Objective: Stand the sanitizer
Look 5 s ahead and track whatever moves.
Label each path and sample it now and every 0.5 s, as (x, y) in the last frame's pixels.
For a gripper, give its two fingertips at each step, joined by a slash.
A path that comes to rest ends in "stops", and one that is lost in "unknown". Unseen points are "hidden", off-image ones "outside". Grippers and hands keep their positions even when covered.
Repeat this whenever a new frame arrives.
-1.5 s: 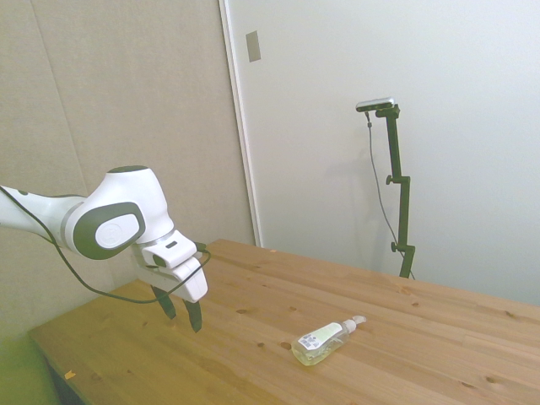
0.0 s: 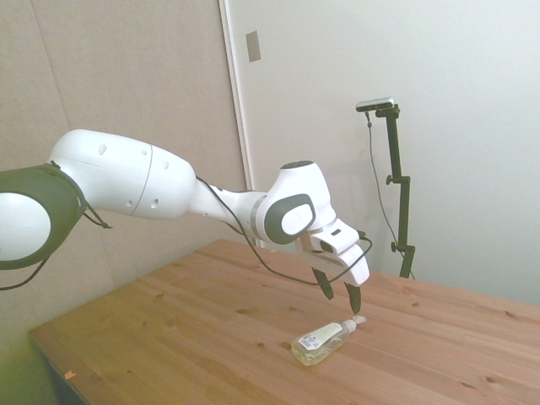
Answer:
clear sanitizer pump bottle: (323, 342) (323, 342) (323, 342) (323, 340) (322, 339) (318, 315) (312, 290) (307, 285) (304, 287) stops
gripper: (356, 310)/(332, 297) (367, 324)/(344, 309) (370, 332)/(347, 316) (368, 332)/(354, 322) (360, 327)/(355, 323) (337, 272)/(334, 271) (319, 255)/(318, 253) (308, 256)/(306, 255) (307, 261)/(305, 258) (306, 276)/(299, 267) (287, 284)/(274, 271)

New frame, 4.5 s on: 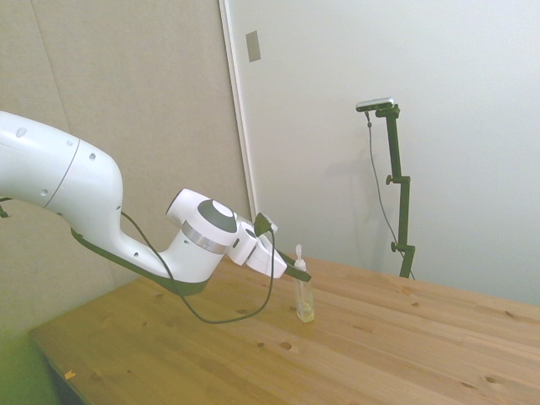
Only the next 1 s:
gripper: (306, 276)/(299, 267) (287, 284)/(274, 271) (270, 298)/(247, 289)

